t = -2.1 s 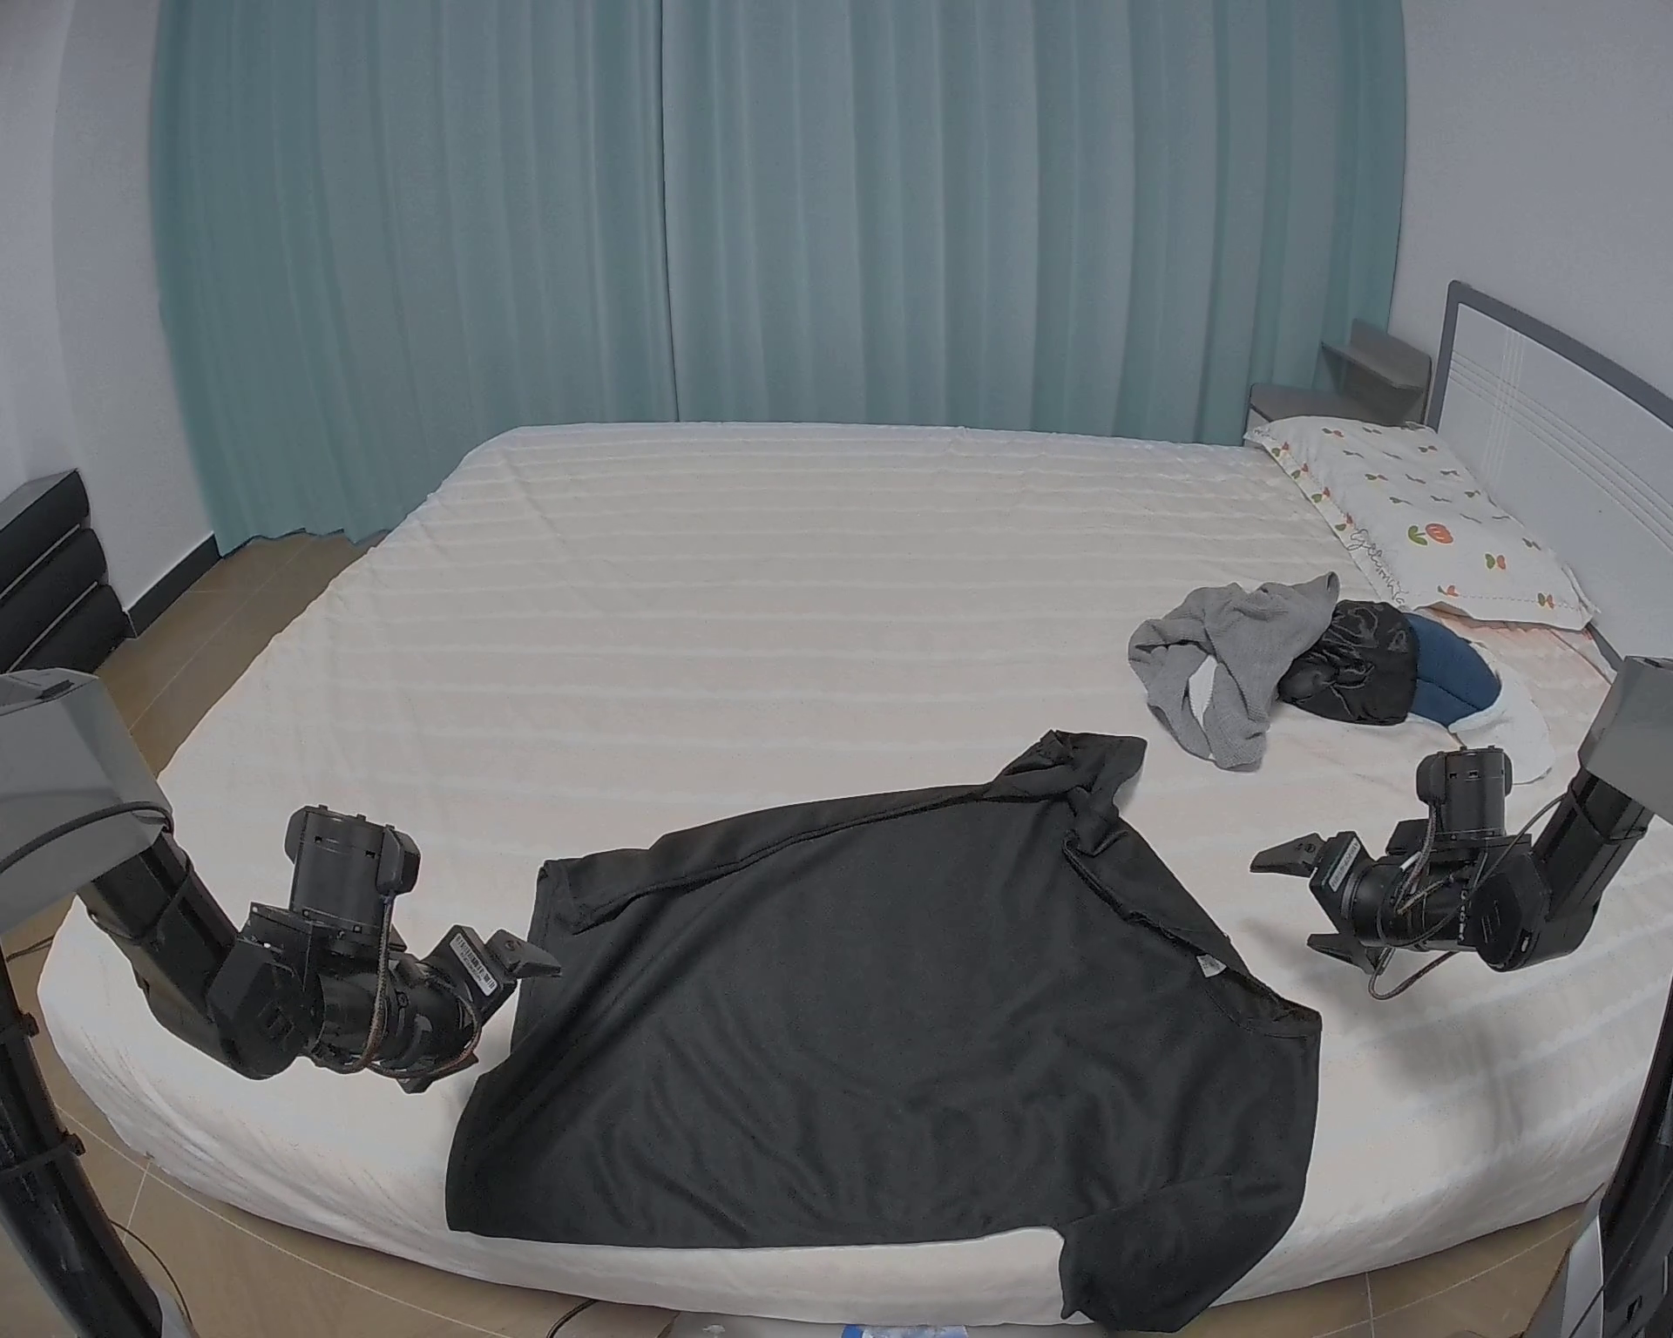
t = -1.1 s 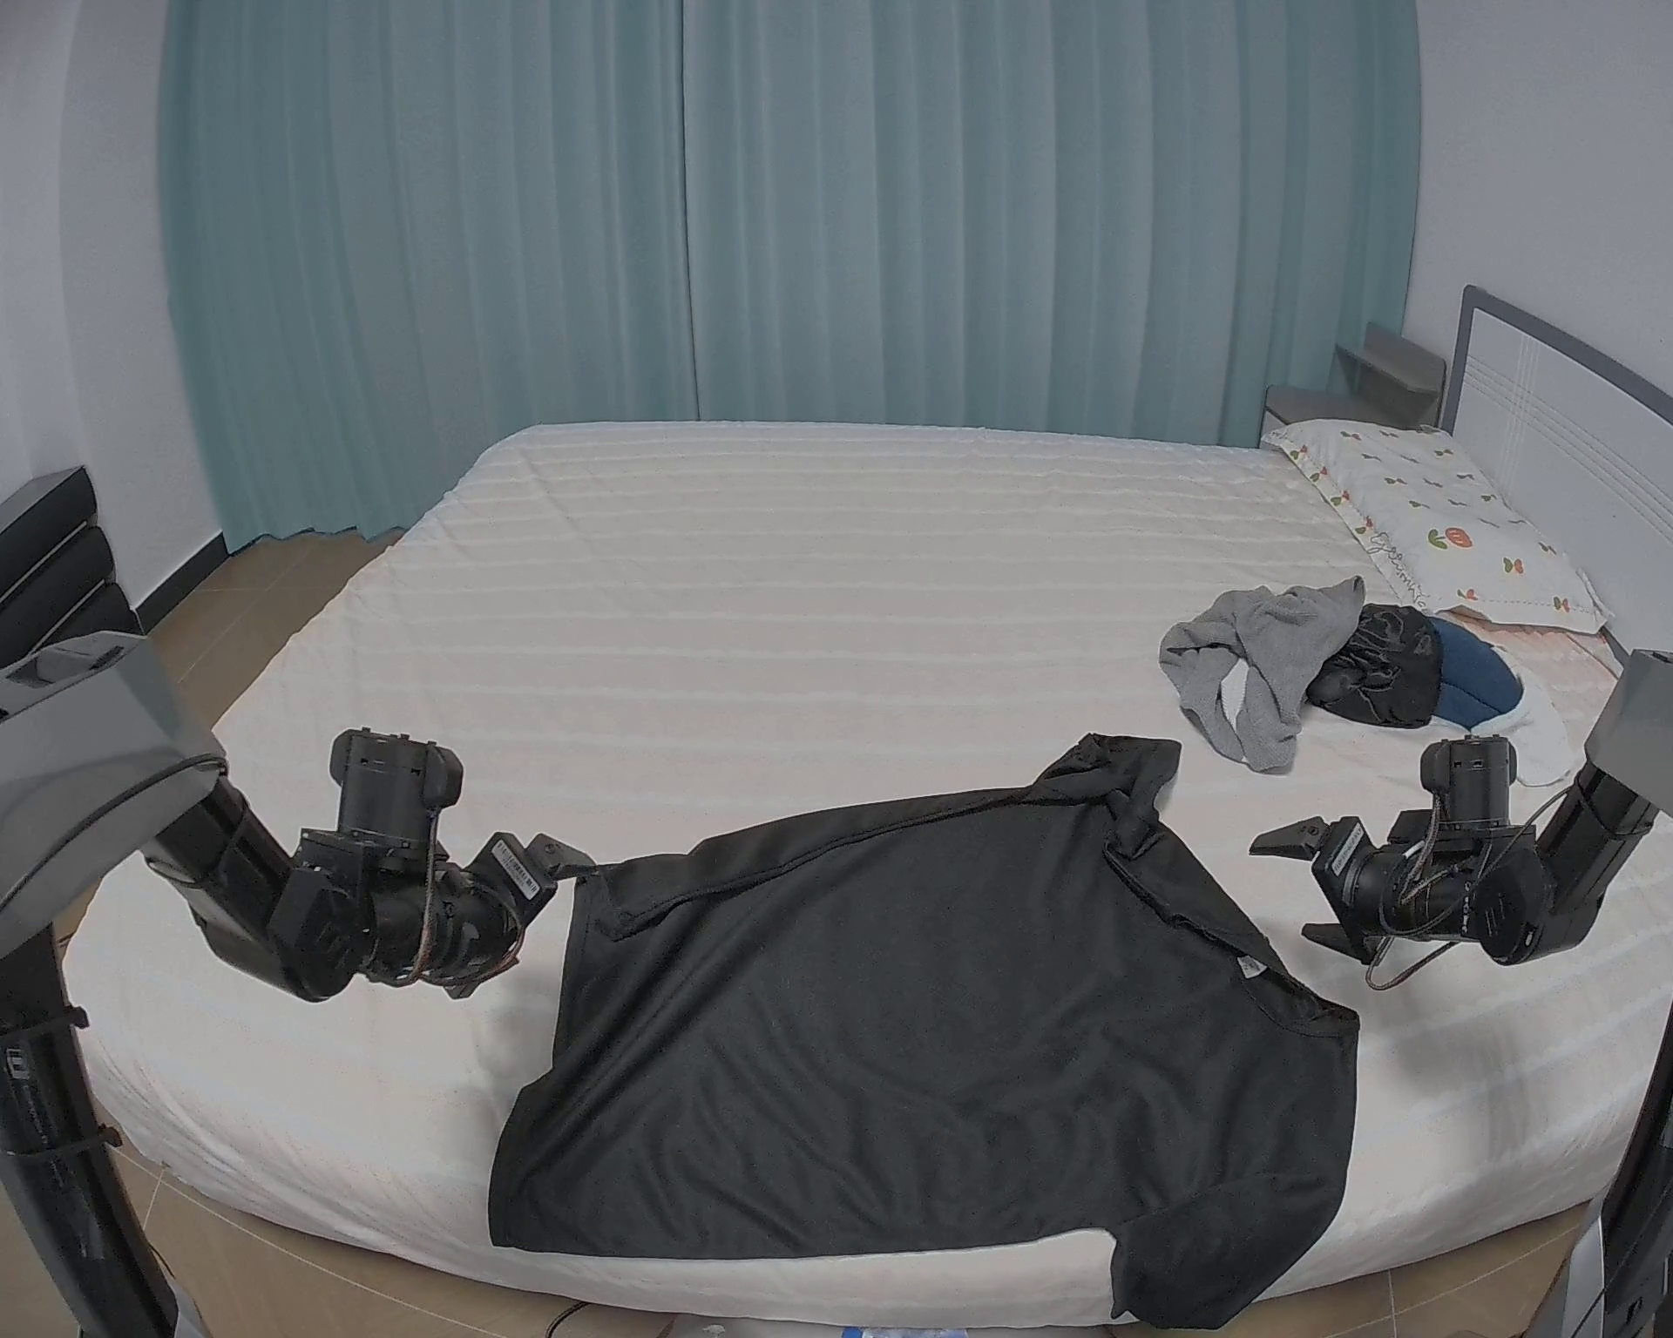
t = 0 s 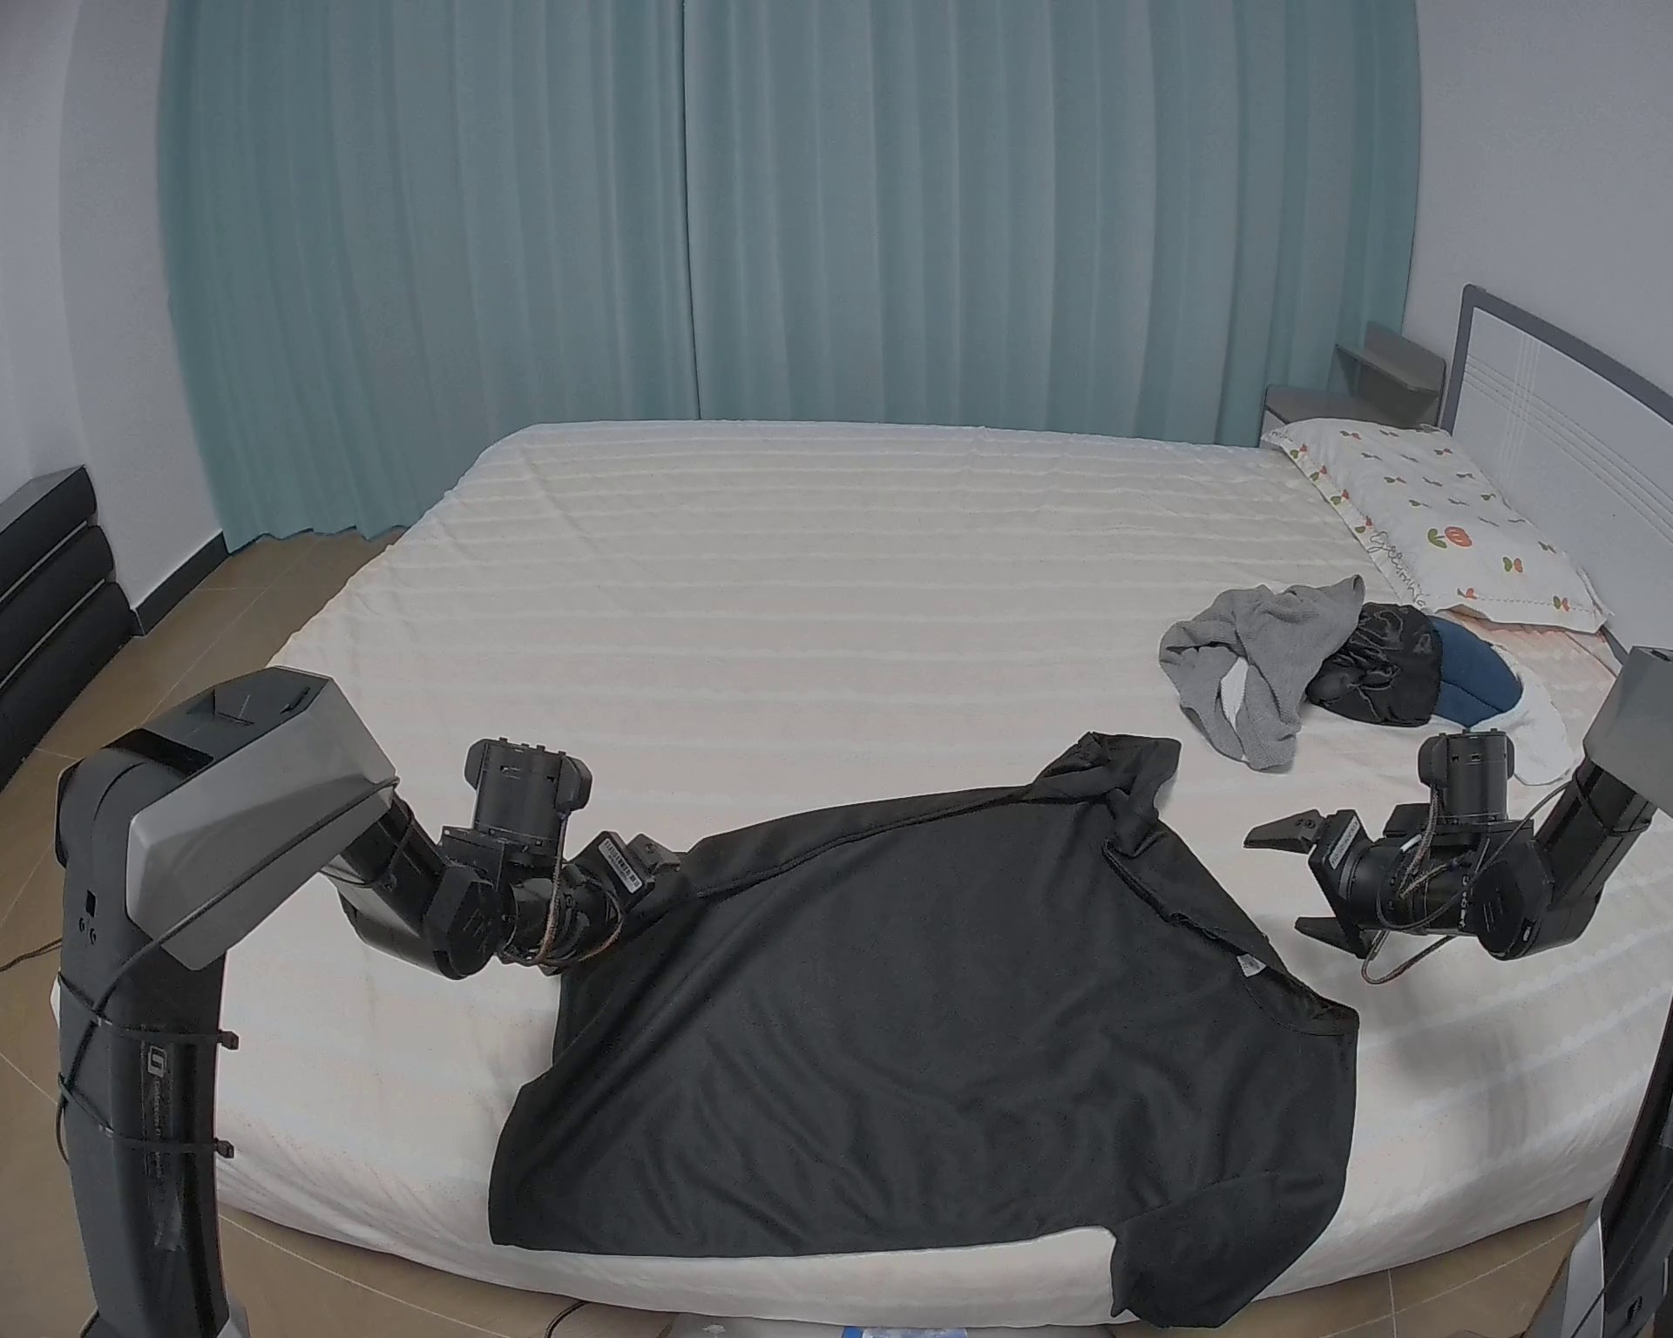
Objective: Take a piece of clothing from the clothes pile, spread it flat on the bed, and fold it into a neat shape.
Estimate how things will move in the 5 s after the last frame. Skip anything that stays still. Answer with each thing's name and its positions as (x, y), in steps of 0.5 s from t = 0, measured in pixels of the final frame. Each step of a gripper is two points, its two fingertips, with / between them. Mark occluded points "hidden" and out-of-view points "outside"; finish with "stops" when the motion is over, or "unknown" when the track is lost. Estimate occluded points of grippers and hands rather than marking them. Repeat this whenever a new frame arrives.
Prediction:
black T-shirt: (965, 1040) (962, 1040) (954, 1035) (936, 1025) (925, 1018) (927, 1016) (936, 1011) stops
robot's left gripper: (592, 937)/(673, 865) (599, 914)/(656, 866) (589, 849)/(593, 845) (555, 776)/(559, 771) (553, 746)/(557, 742) (550, 762)/(553, 758) (556, 782)/(563, 775) (508, 826)/(569, 750) (485, 912)/(543, 825) (484, 939)/(536, 842) (482, 945)/(534, 848)
robot's right gripper: (1256, 830)/(1303, 911) (1253, 827)/(1300, 909) (1238, 812)/(1286, 893) (1160, 749)/(1223, 821) (1101, 766)/(1167, 808) (1183, 699)/(1187, 702) (1198, 693)/(1211, 703) (1174, 703)/(1240, 756) (1137, 751)/(1202, 818) (1155, 790)/(1220, 855) (1263, 757)/(1316, 826)

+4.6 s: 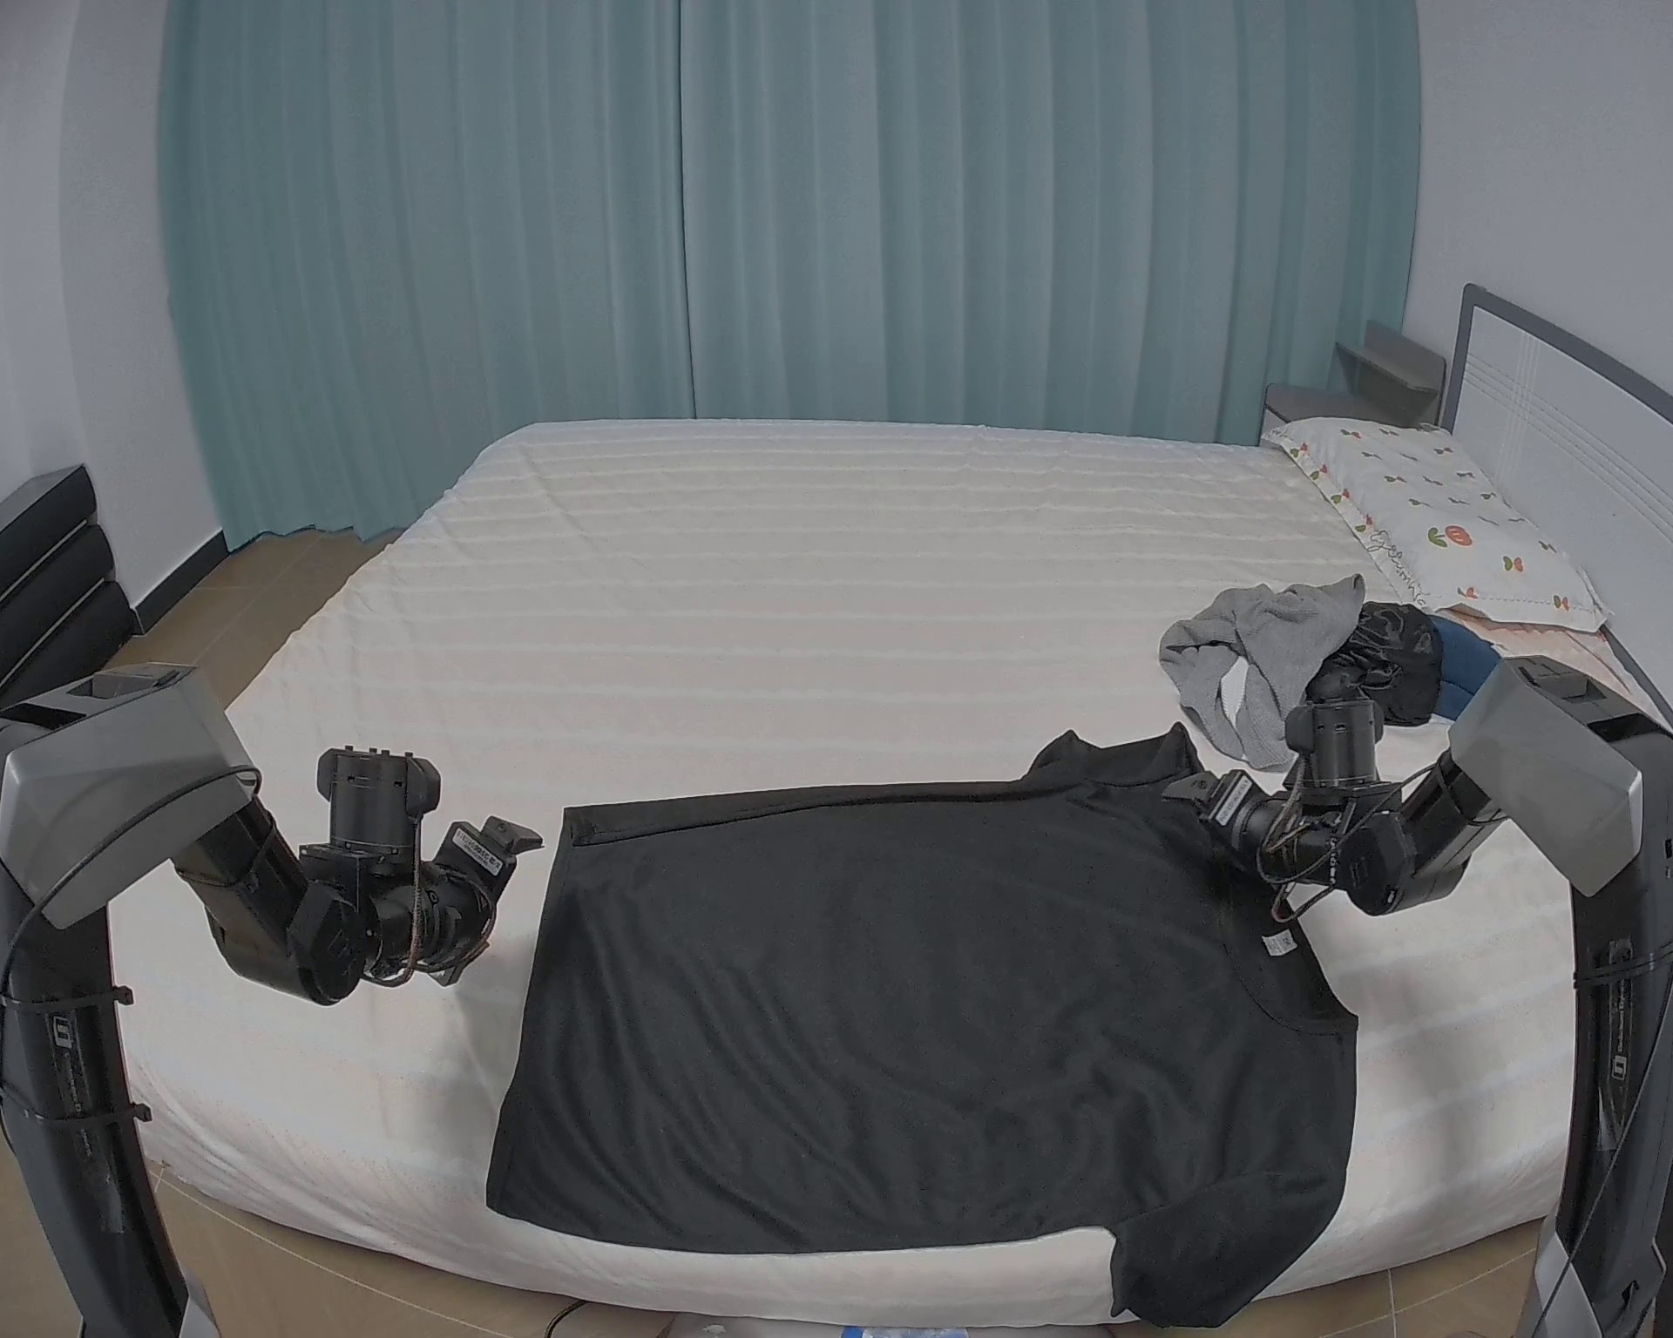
black T-shirt: (941, 1014) (941, 1014) (941, 1014) (941, 1014) (941, 1011) (938, 987) (936, 947) (929, 942) (913, 945) stops
robot's left gripper: (483, 940)/(535, 843) (482, 946)/(535, 850) (483, 950)/(536, 854) (484, 953)/(537, 858) (482, 962)/(536, 867) (476, 1007)/(534, 910) (493, 1078)/(555, 981) (497, 1096)/(563, 1000) (473, 1115)/(551, 1034) (469, 1118)/(555, 1055) (468, 1107)/(557, 1055)
robot's right gripper: (1180, 783)/(1243, 849) (1265, 755)/(1317, 823) (1223, 805)/(1274, 849) (1266, 817)/(1269, 820) (1255, 783)/(1306, 845) (1289, 850)/(1338, 917) (1307, 903)/(1347, 979) (1297, 923)/(1339, 996) (1278, 938)/(1324, 1000) (1264, 970)/(1312, 1030) (1263, 970)/(1311, 1030)

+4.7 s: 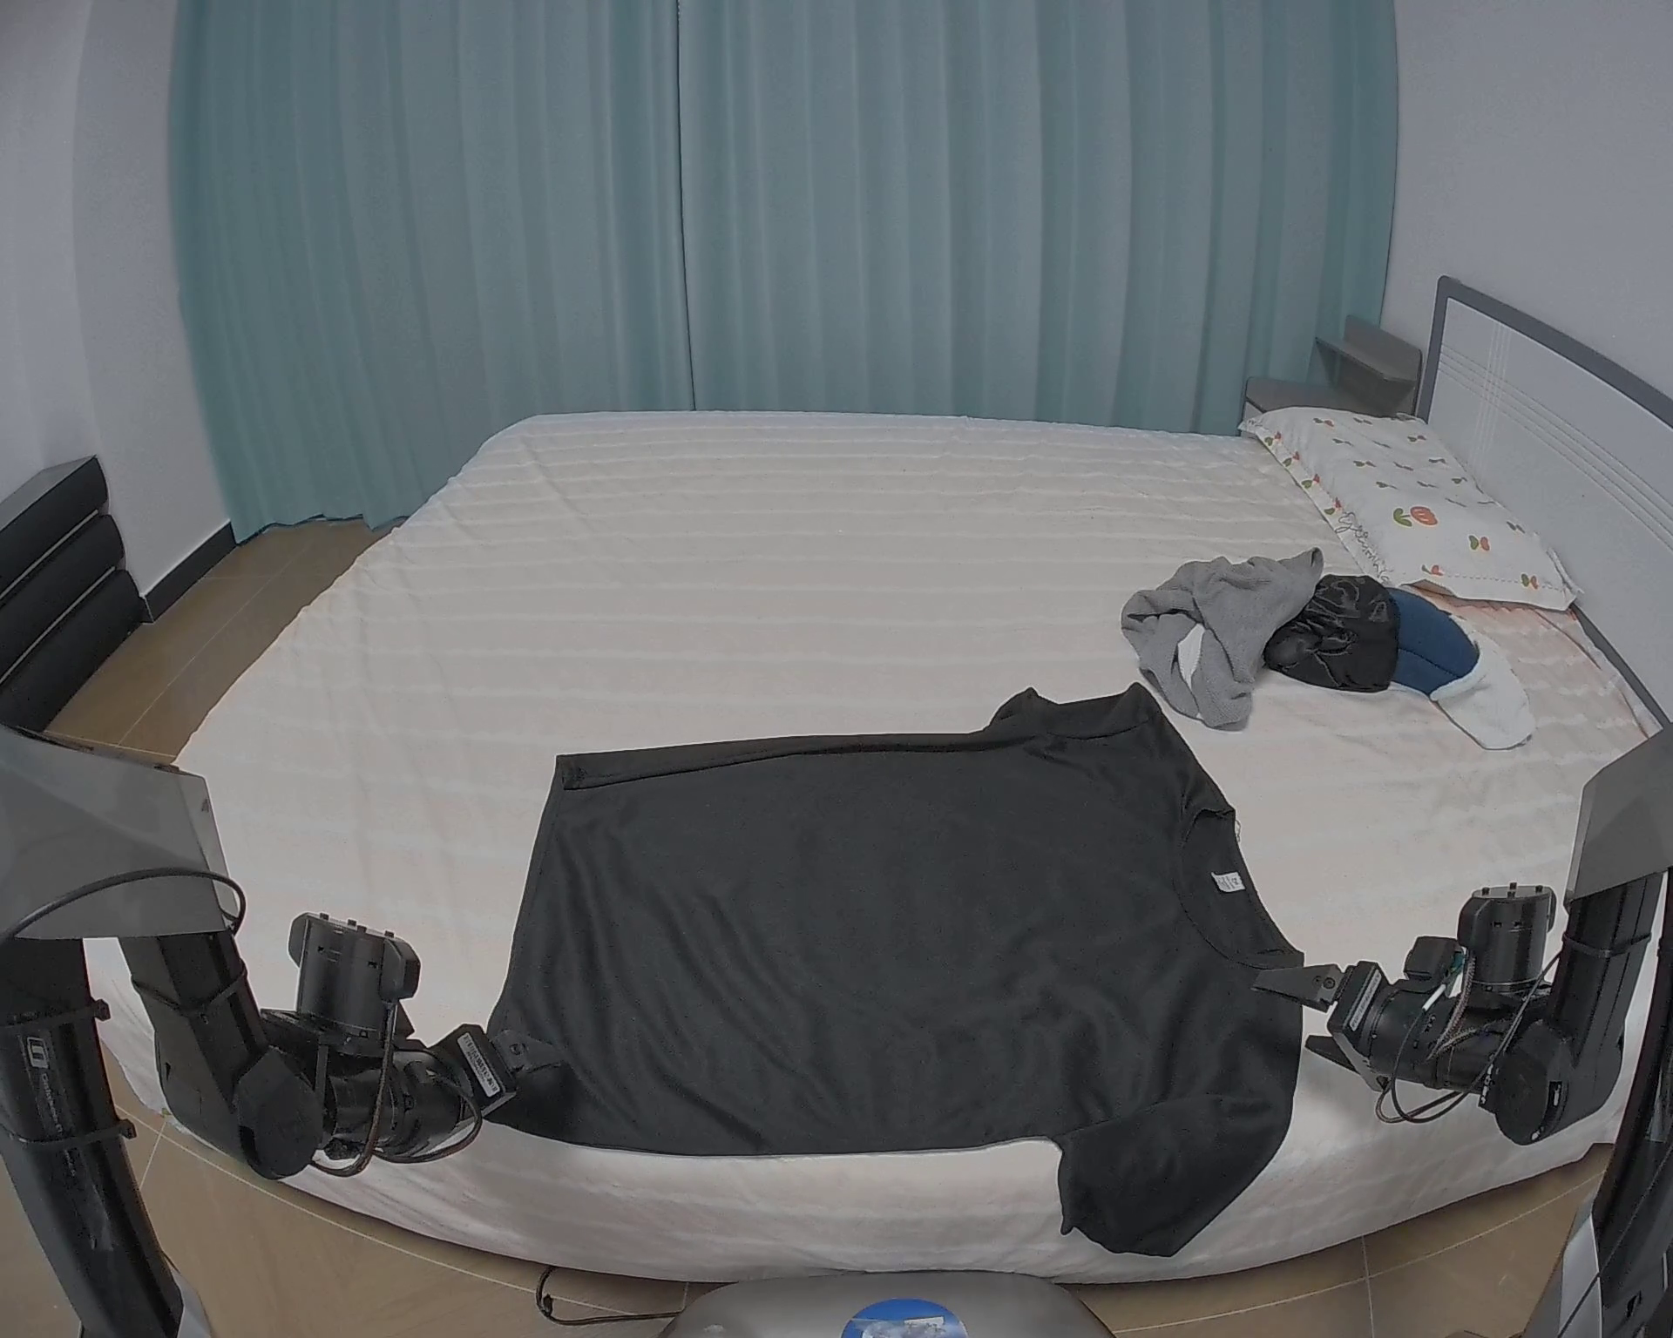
robot's left gripper: (463, 1116)/(551, 1058) (490, 1099)/(531, 1075) (481, 1108)/(487, 1104) (470, 1109)/(476, 1106) stops
robot's right gripper: (1264, 971)/(1312, 1030) (1263, 970)/(1311, 1030) (1262, 974)/(1310, 1033) (1256, 978)/(1305, 1036) (1268, 981)/(1290, 1007) (1284, 933)/(1286, 936) (1296, 891)/(1298, 894) (1273, 895)/(1310, 947) (1248, 1016)/(1294, 1057) (1218, 1049)/(1269, 1084) (1223, 1054)/(1248, 1069)

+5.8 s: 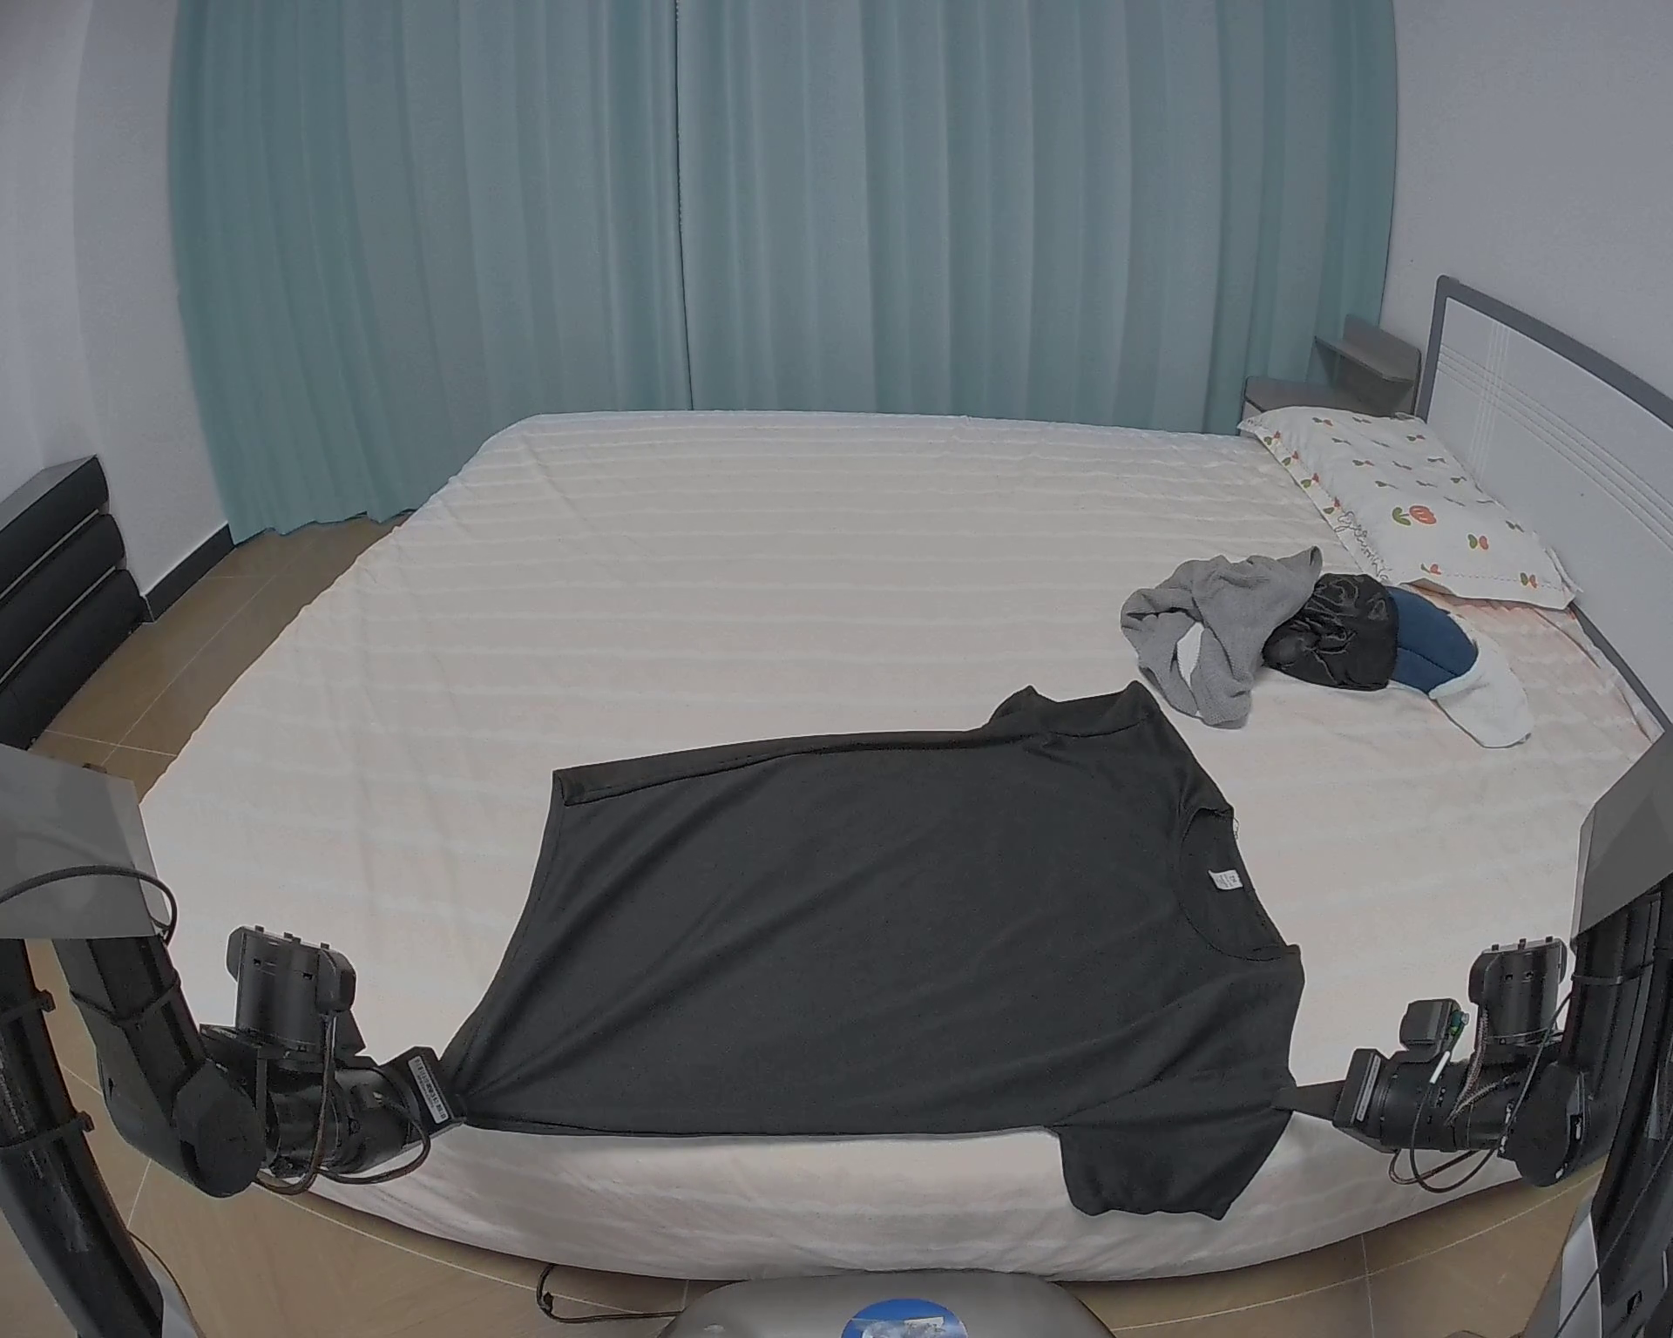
black T-shirt: (910, 941) (910, 959) (910, 988) (907, 1008) (904, 1017) (902, 983) (900, 970) (898, 959) stops
robot's left gripper: (453, 1108)/(459, 1105) (447, 1130)/(453, 1128) (435, 1172)/(442, 1171) (426, 1204)/(433, 1204) (409, 1215)/(417, 1216) (415, 1066)/(422, 1063) (415, 1024)/(421, 1021) (400, 1065)/(407, 1062) (436, 1003)/(442, 999) (474, 984)/(479, 980) (468, 1005)/(515, 962)
robot's right gripper: (1282, 1088)/(1284, 1089) (1290, 1156)/(1293, 1156) (1303, 1192)/(1306, 1191) (1314, 1211)/(1318, 1209) (1328, 1215)/(1332, 1213) (1334, 1044)/(1337, 1044) (1323, 960)/(1327, 961) (1320, 944)/(1323, 945) (1302, 928)/(1305, 928) (1271, 915)/(1274, 916) (1223, 908)/(1260, 924)

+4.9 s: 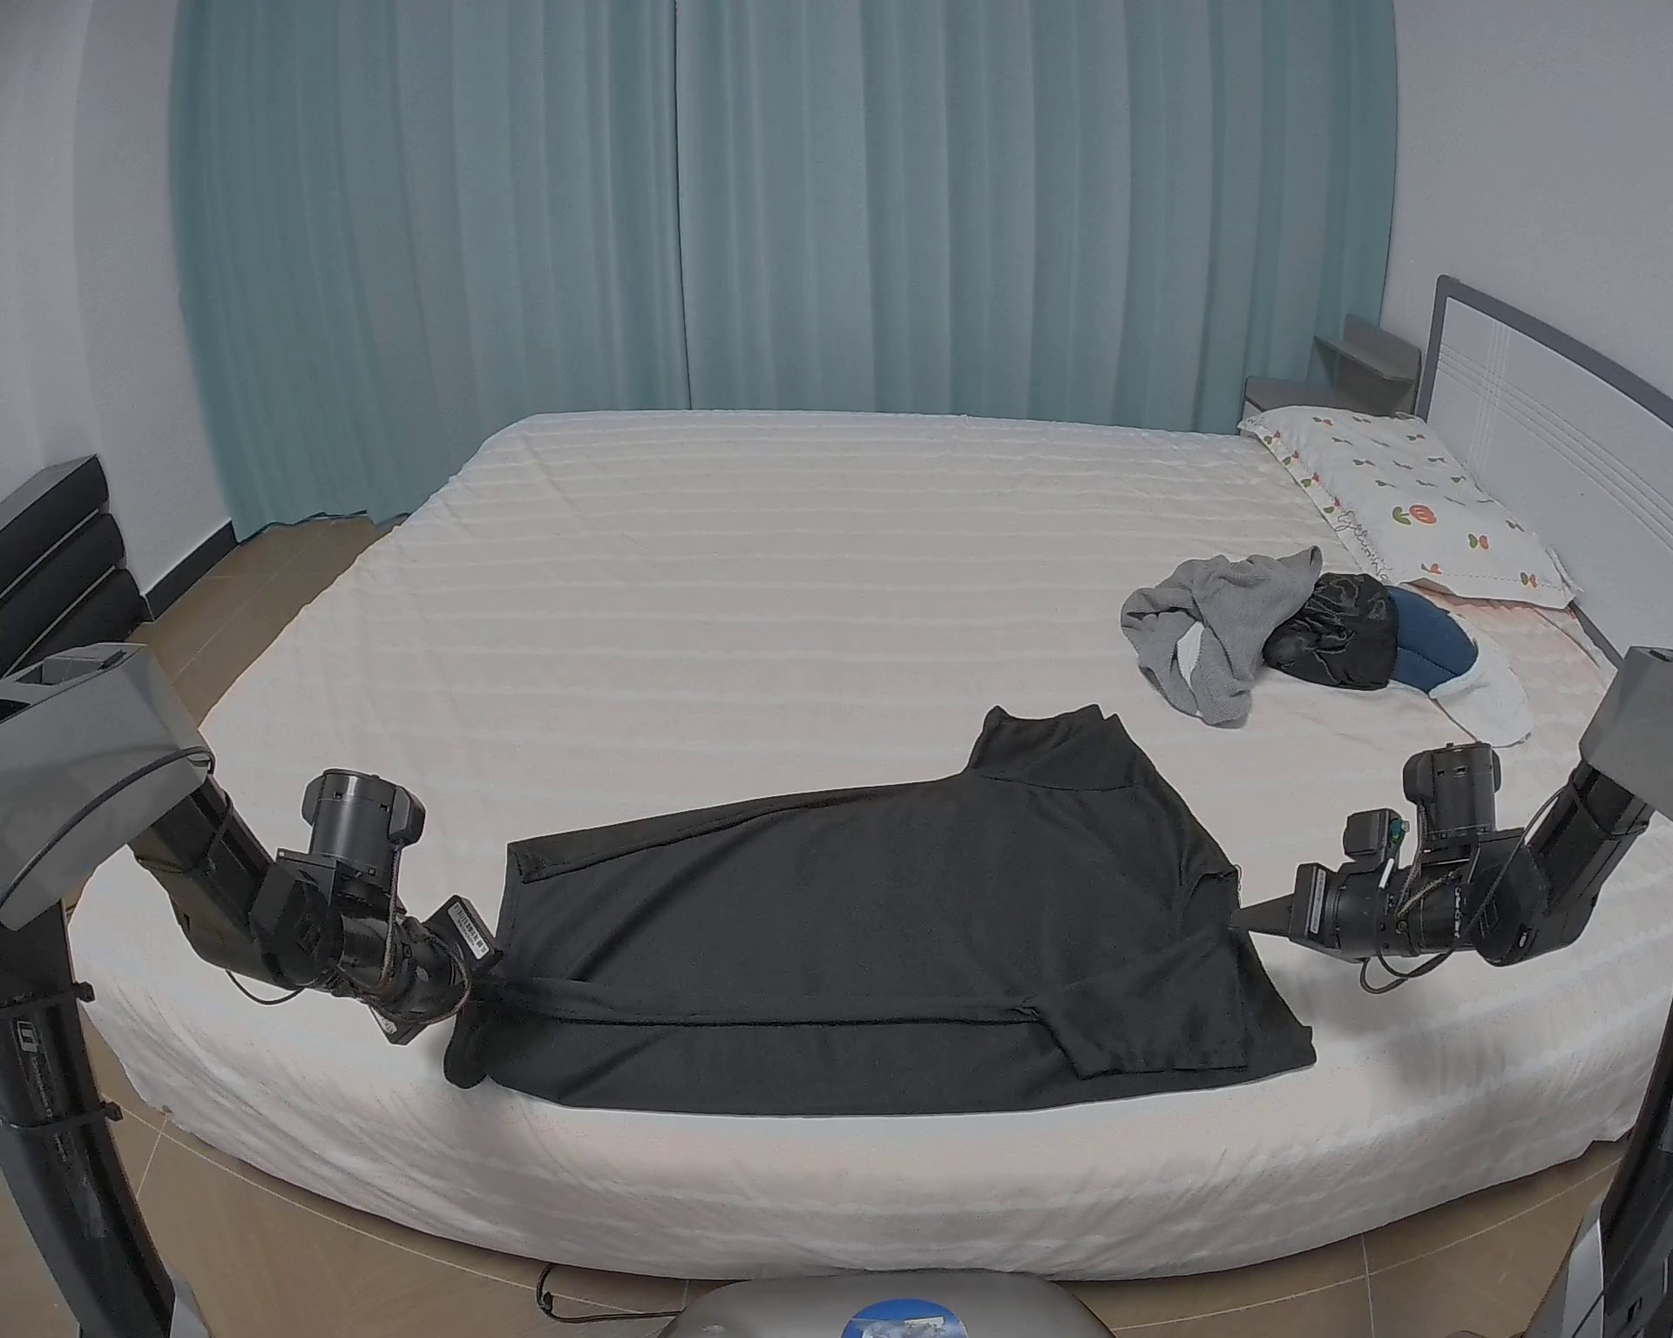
robot's left gripper: (479, 994)/(498, 978) (445, 1017)/(523, 938) (436, 1007)/(509, 921) (447, 1031)/(529, 963) (481, 999)/(485, 994) (468, 975)/(472, 970) (465, 977)/(468, 972) (465, 978)/(469, 973) (465, 980)/(468, 976) (443, 995)/(447, 990) (420, 978)/(424, 974)
robot's right gripper: (1238, 908)/(1252, 913) (1230, 881)/(1287, 935) (1239, 879)/(1290, 936) (1228, 895)/(1280, 950) (1222, 909)/(1277, 958) (1210, 913)/(1263, 955) (1205, 925)/(1256, 962) (1187, 948)/(1241, 979) (1232, 966)/(1235, 967) (1297, 922)/(1298, 924) (1321, 923)/(1322, 924)

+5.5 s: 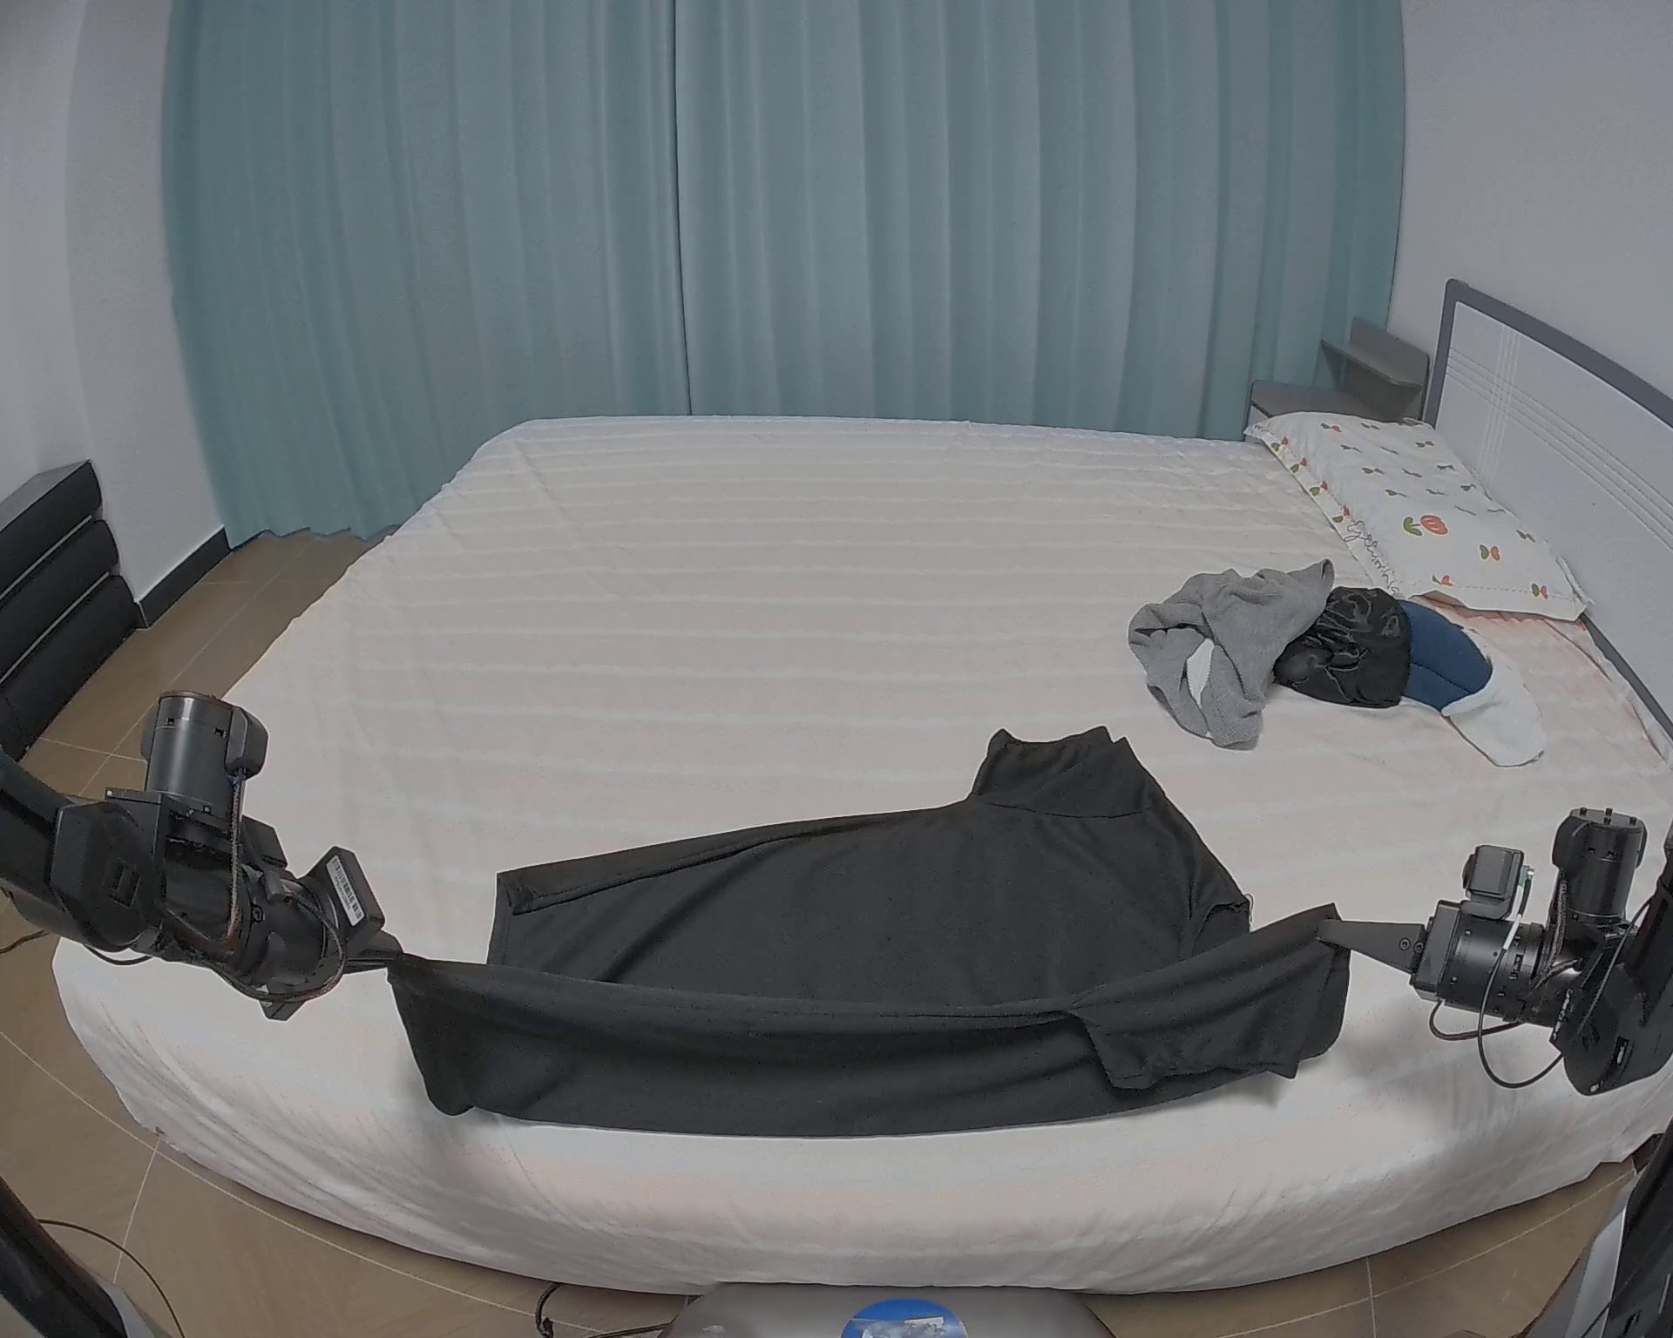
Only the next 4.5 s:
robot's left gripper: (393, 957)/(398, 953) (385, 966)/(391, 961) (391, 989)/(397, 985) (387, 1015)/(393, 1011) (385, 1035)/(390, 1031) (409, 1014)/(415, 1010) (439, 1002)/(444, 998) (461, 993)/(466, 988) (424, 1040)/(504, 966) (420, 1009)/(489, 922)
robot's right gripper: (1328, 918)/(1329, 919) (1330, 919)/(1331, 920) (1315, 944)/(1316, 945) (1345, 976)/(1347, 977) (1344, 1008)/(1345, 1009) (1311, 966)/(1313, 966) (1271, 949)/(1273, 950) (1252, 952)/(1257, 953) (1232, 932)/(1280, 952) (1244, 917)/(1289, 940)

